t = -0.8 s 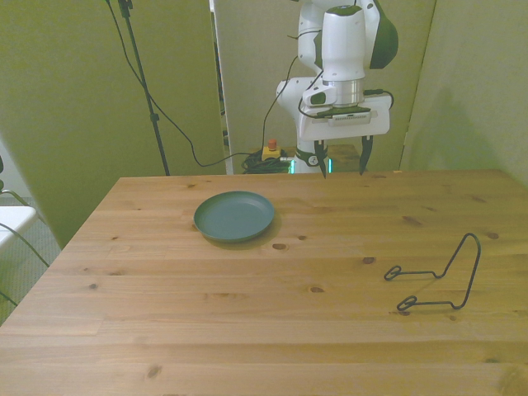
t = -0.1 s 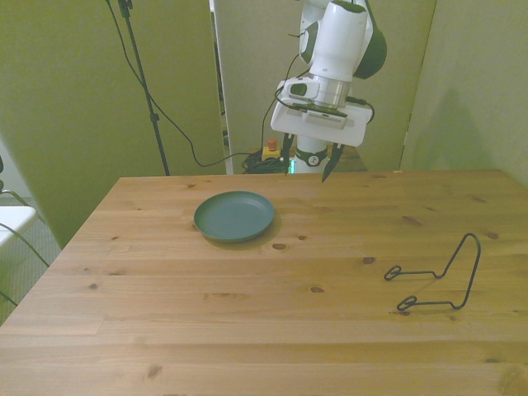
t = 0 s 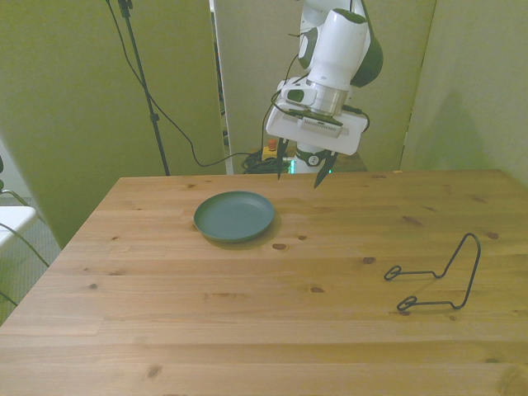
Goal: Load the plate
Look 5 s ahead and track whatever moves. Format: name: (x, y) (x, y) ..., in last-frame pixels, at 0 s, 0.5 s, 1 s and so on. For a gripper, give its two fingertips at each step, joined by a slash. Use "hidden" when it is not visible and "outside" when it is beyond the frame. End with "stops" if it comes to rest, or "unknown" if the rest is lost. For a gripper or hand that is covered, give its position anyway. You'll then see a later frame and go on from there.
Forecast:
green plate: (234, 216) (234, 216) (234, 216) (234, 216) (234, 216) (236, 215) (238, 213) (264, 214) (293, 210) (340, 185) (390, 159)
robot gripper: (278, 181)/(314, 188) (252, 196)/(286, 209) (251, 204)/(285, 216) (248, 208)/(282, 220) (251, 212)/(278, 222) (261, 216)/(276, 221) (272, 219)/(276, 219) (300, 209)/(303, 209) (329, 193)/(332, 193) (369, 152)/(373, 152) (416, 115)/(420, 114)

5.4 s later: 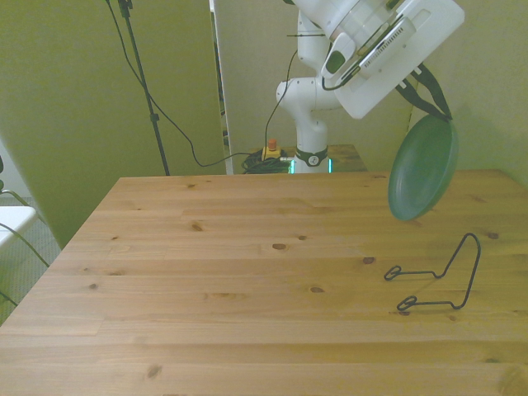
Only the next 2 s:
green plate: (423, 167) (436, 185) (450, 203) (460, 226) (474, 247)
robot gripper: (449, 120)/(452, 119) (464, 141)/(468, 140) (480, 163)/(484, 161) (493, 187)/(497, 186) (508, 210)/(512, 208)

